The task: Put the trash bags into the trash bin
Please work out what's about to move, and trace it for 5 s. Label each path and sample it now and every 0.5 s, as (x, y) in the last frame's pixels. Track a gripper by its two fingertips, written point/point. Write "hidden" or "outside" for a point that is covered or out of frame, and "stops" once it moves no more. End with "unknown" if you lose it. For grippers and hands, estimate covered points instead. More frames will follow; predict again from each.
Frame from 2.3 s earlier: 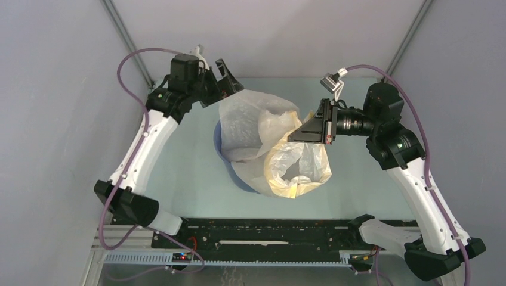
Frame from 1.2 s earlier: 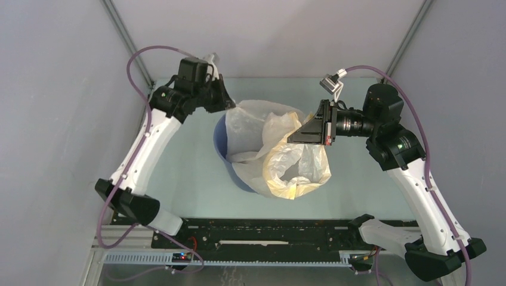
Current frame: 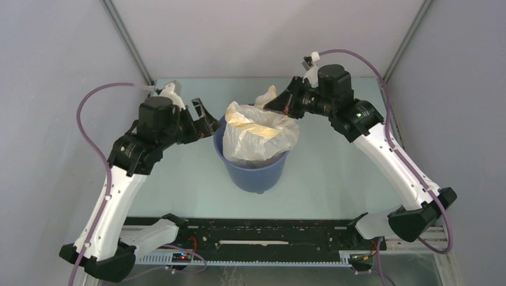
translucent trash bag with yellow rim: (260, 132) (249, 140) (260, 151) (279, 153) (280, 150) (281, 151) (282, 151) (279, 150) (281, 151) (282, 154) (282, 156)
blue trash bin: (251, 149) (255, 149) (263, 154) (288, 160) stops
robot's left gripper: (200, 130)/(221, 123) (221, 146)/(228, 142) (228, 152)/(233, 149) (223, 133)/(236, 125) (247, 137)/(254, 126) (256, 147)/(258, 145) (252, 147)/(252, 147) (252, 143)/(252, 143) (245, 151)/(245, 151) (245, 167)/(245, 167) (246, 167)/(246, 167)
robot's right gripper: (265, 107)/(265, 107) (248, 121)/(248, 121) (257, 132)/(257, 132) (270, 133)/(270, 133) (280, 126)/(281, 126) (288, 134)/(298, 134) (302, 156)/(308, 158) (292, 153)/(299, 157) (305, 167)/(306, 168) (309, 187)/(312, 189) (304, 159)/(309, 165)

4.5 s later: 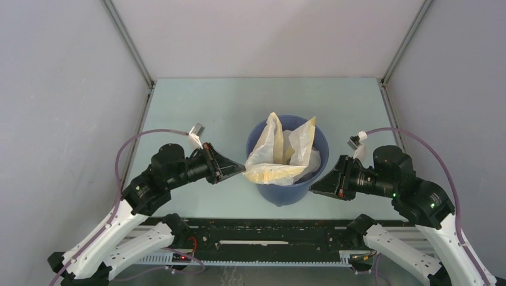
translucent trash bag with yellow rim: (282, 154) (282, 156) (282, 157) (288, 163) (292, 167) (289, 168) (281, 168) (284, 165) (289, 162) stops
robot's left gripper: (245, 167)/(245, 167) (246, 167)/(246, 167) (245, 167)/(245, 167) (244, 175)/(244, 175) (243, 133)/(257, 132) (270, 140)/(272, 140) (235, 155)/(235, 155) (230, 155)/(230, 155) (239, 156)/(239, 156) stops
robot's right gripper: (309, 187)/(312, 189) (304, 158)/(309, 164) (308, 170)/(308, 170) (318, 197)/(318, 197) (318, 202)/(318, 202) (319, 201)/(319, 201) (322, 193)/(322, 193) (328, 177)/(328, 177) (347, 173)/(362, 174) (314, 149)/(327, 136) (303, 158)/(311, 140)

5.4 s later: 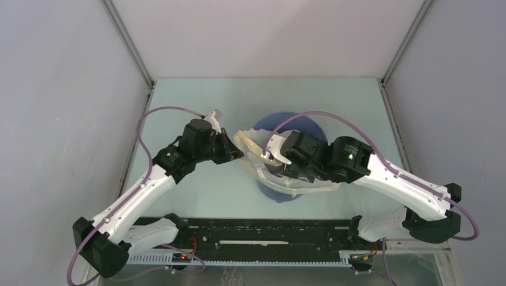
translucent trash bag with yellow rim: (288, 162) (289, 157) (291, 152) (292, 147) (289, 145) (289, 148) (288, 149) (287, 147) (288, 147) (289, 150) (289, 152)
robot's left gripper: (242, 154)/(242, 154) (243, 154)/(243, 154) (243, 153)/(243, 153) (244, 153)/(244, 153) (232, 157)/(242, 155) (217, 124)/(240, 127) (254, 118)/(276, 130) (250, 116)/(265, 122) (254, 119)/(256, 119) (259, 128)/(259, 128) (244, 131)/(254, 124)
robot's right gripper: (303, 167)/(310, 146) (299, 150)/(301, 144) (307, 129)/(307, 129) (303, 108)/(303, 108) (299, 103)/(299, 103) (299, 108)/(299, 108) (299, 110)/(299, 110) (301, 109)/(301, 109) (303, 109)/(303, 109) (304, 122)/(304, 122) (318, 118)/(325, 124)

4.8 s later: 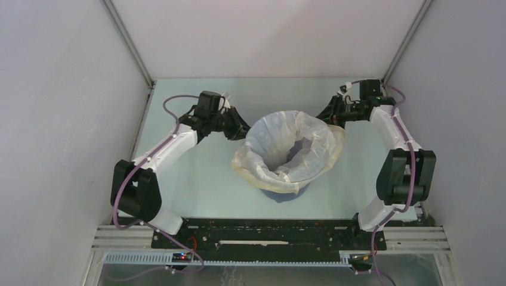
robot's left gripper: (255, 134)/(255, 133) (226, 127)/(240, 117) (234, 165)/(241, 152) (241, 161)/(244, 154) (249, 164)/(249, 164) (234, 164)/(238, 160) (233, 165)/(239, 153) (242, 165)/(244, 163) stops
robot's right gripper: (311, 122)/(313, 127) (336, 115)/(347, 121) (332, 145)/(341, 154) (330, 150)/(335, 156) (322, 162)/(328, 167) (332, 157)/(347, 163) (314, 197)/(323, 190) (291, 206)/(296, 200) (288, 206)/(291, 204) (287, 213)/(303, 199) (290, 192)/(290, 192)

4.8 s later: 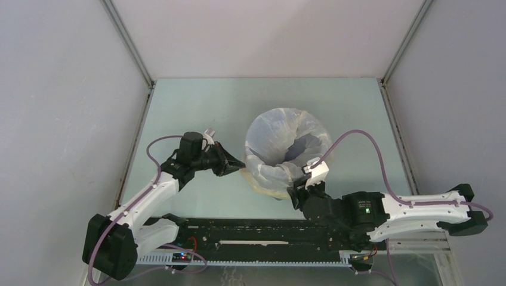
robot's right gripper: (289, 189)/(297, 185) (286, 208)/(296, 201) (292, 149)/(312, 142) (276, 144)/(291, 141) (274, 130)/(287, 128) (276, 146)/(291, 141) (269, 163)/(284, 157) (269, 176)/(286, 168) (266, 182)/(282, 175) (264, 171)/(282, 164) (283, 153)/(303, 147)

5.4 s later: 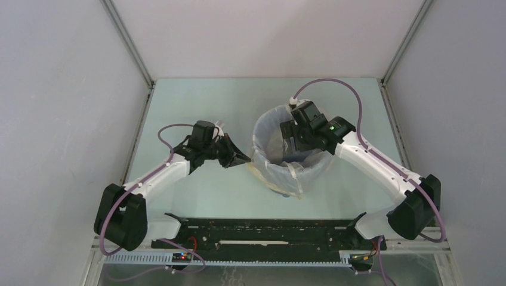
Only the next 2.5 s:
robot's left gripper: (250, 160)/(250, 160) (254, 159)/(254, 159) (251, 162)/(255, 158) (228, 164)/(239, 157) (217, 155)/(230, 148) (214, 129)/(229, 121)
robot's right gripper: (287, 149)/(307, 144) (285, 160)/(306, 156) (279, 158)/(298, 154) (272, 160)/(291, 154) (273, 167)/(291, 162) (284, 136)/(308, 131)

